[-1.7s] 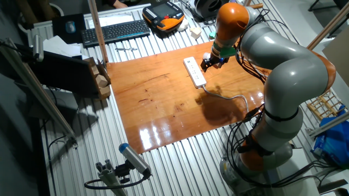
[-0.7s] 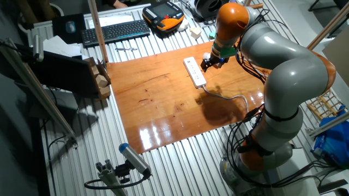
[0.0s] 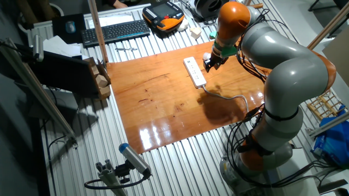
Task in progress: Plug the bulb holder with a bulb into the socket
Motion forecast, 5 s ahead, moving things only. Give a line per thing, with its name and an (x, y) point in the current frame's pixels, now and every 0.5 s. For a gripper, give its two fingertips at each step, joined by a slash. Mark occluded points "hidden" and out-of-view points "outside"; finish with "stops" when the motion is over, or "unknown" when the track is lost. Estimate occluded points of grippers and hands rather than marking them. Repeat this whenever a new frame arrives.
gripper: (207, 71)/(215, 69) (209, 71)/(212, 70) (210, 70)/(210, 70) (211, 69)/(211, 69) (214, 67)/(214, 67) (215, 68)/(215, 68) (216, 67)/(216, 67) stops

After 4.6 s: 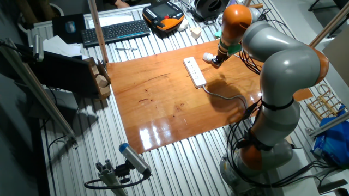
gripper: (218, 65)/(218, 65) (218, 66)/(218, 66) (217, 65)/(217, 65) (217, 63)/(217, 63) (217, 60)/(217, 60) (217, 59)/(217, 59) (217, 58)/(217, 58) stops

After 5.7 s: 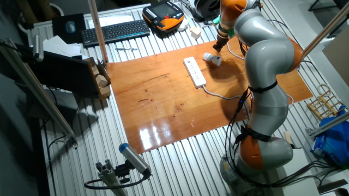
gripper: (217, 52)/(217, 52) (217, 51)/(217, 51) (217, 52)/(217, 52) (217, 52)/(217, 52) (217, 52)/(217, 52) (216, 54)/(217, 53) (214, 55)/(219, 51) (213, 56)/(220, 50) (213, 58)/(220, 51) stops

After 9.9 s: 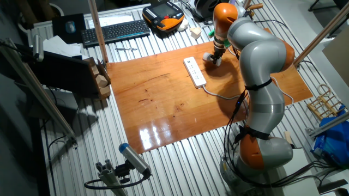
white bulb holder with bulb: (212, 59) (213, 59) (213, 59) (214, 55) (213, 53) (210, 53) (206, 54) (204, 54) stops
gripper: (213, 63)/(218, 59) (214, 63)/(218, 60) (214, 63)/(218, 59) (214, 60)/(218, 57) (212, 58)/(217, 56) (209, 58)/(214, 55) (205, 58)/(210, 56) stops

